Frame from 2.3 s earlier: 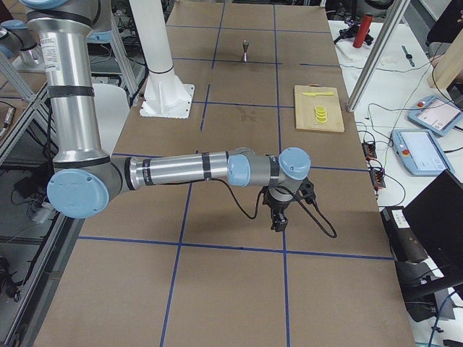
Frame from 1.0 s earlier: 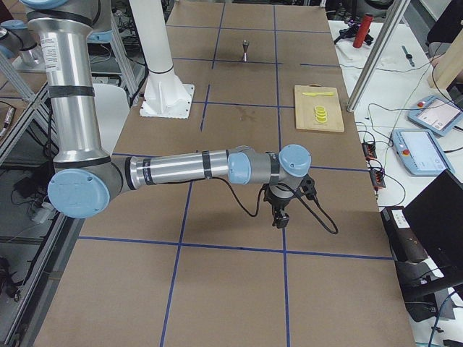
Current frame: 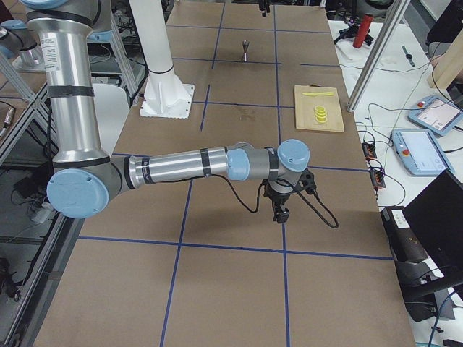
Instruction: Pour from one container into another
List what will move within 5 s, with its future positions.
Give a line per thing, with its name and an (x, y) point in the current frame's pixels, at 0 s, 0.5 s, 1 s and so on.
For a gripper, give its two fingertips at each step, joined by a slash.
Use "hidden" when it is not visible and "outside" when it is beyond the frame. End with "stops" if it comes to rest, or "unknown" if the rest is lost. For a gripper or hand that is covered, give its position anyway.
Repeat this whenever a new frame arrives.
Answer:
robot's left gripper: (265, 19)/(261, 23) (256, 30)/(254, 32) (247, 32)/(244, 36) (240, 39)/(238, 44) (237, 43)/(235, 49) (236, 48)/(235, 54) (238, 52)/(238, 59) (240, 52)/(240, 59) stops

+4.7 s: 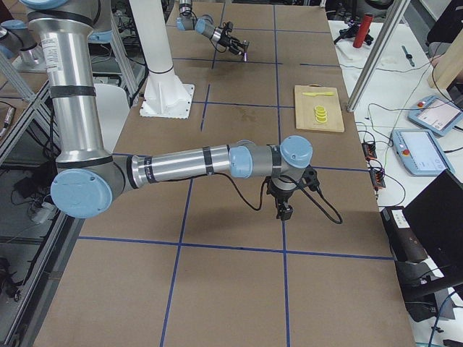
robot's left gripper: (243, 53)/(242, 59) (244, 53)/(243, 59) (243, 54)/(243, 61) (244, 55)/(244, 61) (245, 56)/(245, 59) (245, 56)/(245, 58) (246, 53)/(246, 54) stops
robot's right gripper: (269, 194)/(279, 217) (270, 194)/(279, 216) (270, 194)/(279, 216) (270, 193)/(280, 215) (271, 192)/(281, 214) (272, 191)/(282, 213) (273, 190)/(284, 212) (278, 187)/(290, 207) (268, 179)/(278, 199) (251, 174)/(259, 195) (255, 167)/(261, 187)

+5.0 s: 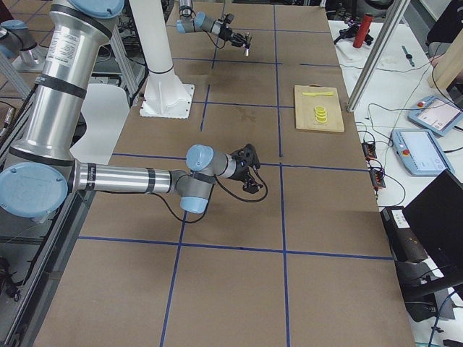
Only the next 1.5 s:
robot's right gripper: (255, 167)/(261, 187) (253, 158)/(258, 177) (237, 148)/(243, 163) (223, 140)/(227, 155)

